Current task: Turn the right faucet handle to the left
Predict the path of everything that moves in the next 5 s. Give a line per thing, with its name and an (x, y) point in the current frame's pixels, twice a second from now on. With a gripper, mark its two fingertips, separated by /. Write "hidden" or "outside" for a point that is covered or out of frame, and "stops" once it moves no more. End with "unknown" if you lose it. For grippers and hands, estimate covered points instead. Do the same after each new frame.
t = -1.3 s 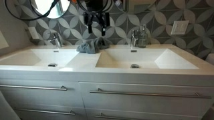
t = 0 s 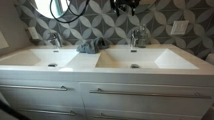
gripper: (133, 15)/(119, 16) (132, 16)/(119, 17) (137, 17)/(128, 17) (140, 21)/(139, 20) (139, 24)/(138, 24) (140, 28)/(140, 28) (140, 31)/(140, 31) (140, 31)/(139, 31) (138, 31)/(137, 31) (135, 31)/(134, 31) (135, 33)/(135, 32)

